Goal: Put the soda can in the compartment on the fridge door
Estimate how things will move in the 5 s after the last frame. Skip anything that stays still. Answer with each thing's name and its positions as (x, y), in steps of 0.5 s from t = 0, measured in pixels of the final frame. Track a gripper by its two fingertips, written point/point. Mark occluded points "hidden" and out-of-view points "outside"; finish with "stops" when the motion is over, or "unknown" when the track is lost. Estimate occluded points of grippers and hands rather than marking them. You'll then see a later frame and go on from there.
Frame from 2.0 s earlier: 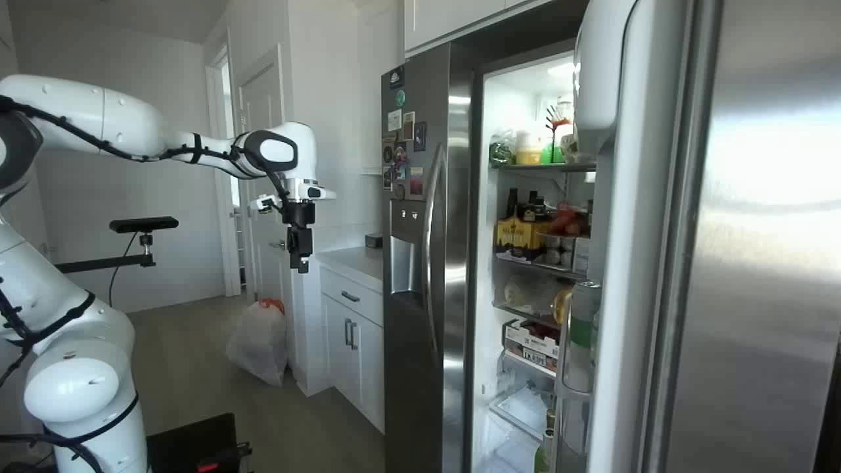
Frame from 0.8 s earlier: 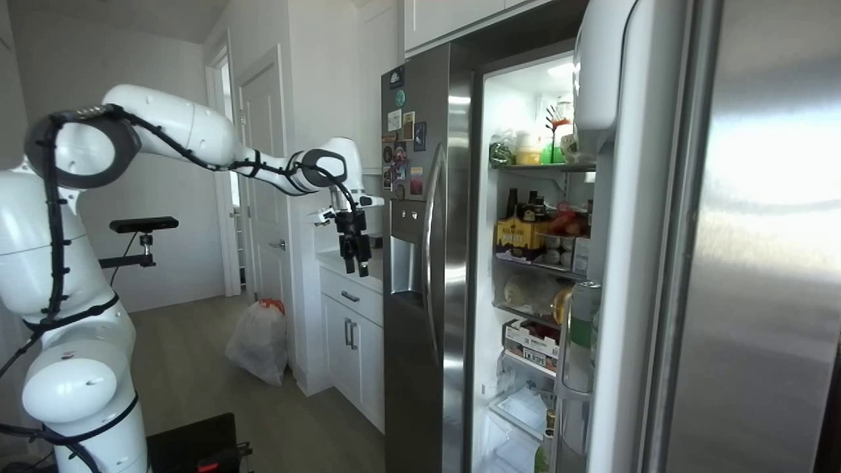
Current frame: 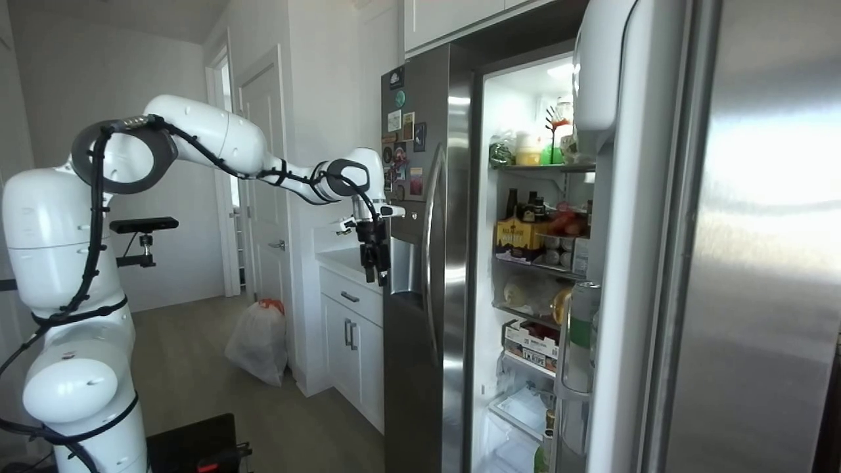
gripper: (384, 285)/(372, 281) (380, 304)/(375, 301) (360, 326)/(365, 319) (348, 357)/(368, 344) (328, 417)/(368, 398) outside/(339, 472) outside outside outside outside outside

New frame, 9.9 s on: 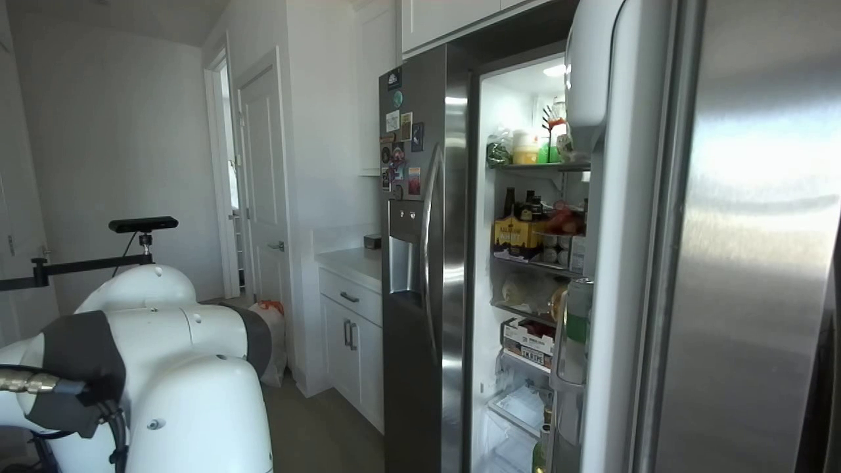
red and white soda can: hidden hidden hidden hidden hidden hidden hidden hidden (402, 430) (392, 440) (390, 444)
gripper: outside outside outside outside outside outside outside outside/(427, 432) (377, 449)/(396, 399) outside/(378, 419) (380, 462)/(396, 405)

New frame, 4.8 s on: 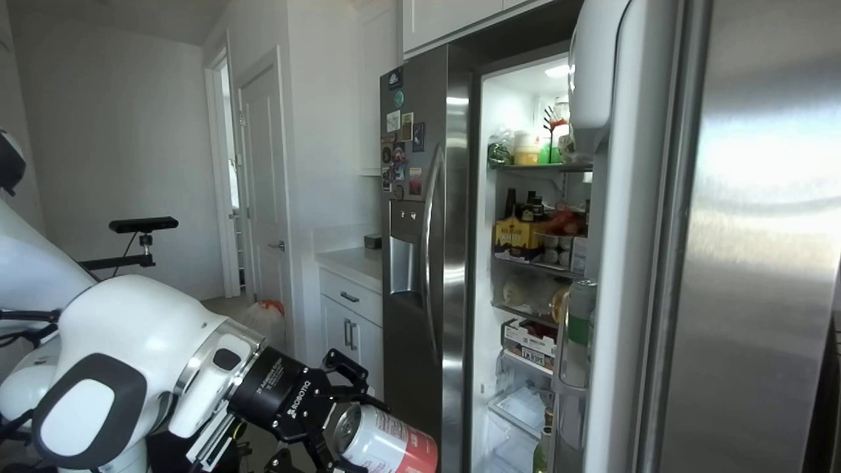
red and white soda can: (386, 447) (394, 439) (402, 432) (407, 432) (430, 406) (457, 373) (476, 383) (496, 393) (514, 401) (532, 407) (547, 418)
gripper: (368, 472)/(387, 413) (393, 449)/(407, 395) (392, 454)/(406, 400) (391, 462)/(406, 408) (419, 425)/(431, 376) (448, 380)/(456, 339) (478, 367)/(484, 330) (490, 405)/(497, 367) (500, 413)/(505, 376) (525, 418)/(527, 381) (549, 429)/(548, 394)

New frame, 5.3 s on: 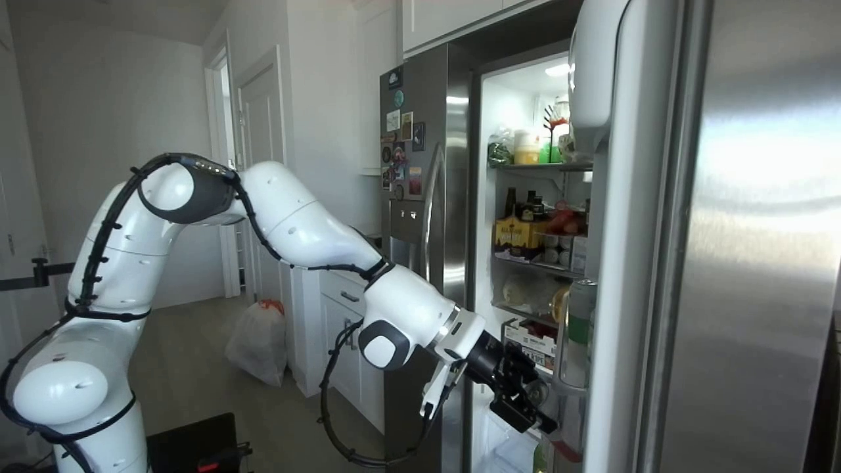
red and white soda can: (553, 424) (553, 439) (552, 452) (552, 445) (561, 441) (575, 444) (586, 447) stops
stainless steel fridge door with compartments: (692, 250) (679, 250) (666, 250) (670, 250) (682, 250) (703, 250) (719, 250) stops
gripper: (555, 430)/(553, 398) (558, 446)/(559, 415) (557, 466)/(562, 432) (550, 455)/(561, 421) (553, 440)/(568, 410) (557, 447)/(576, 411) (558, 448)/(579, 410) (556, 441)/(576, 403) (534, 402)/(547, 362) (483, 384)/(487, 346) (438, 366)/(440, 336)

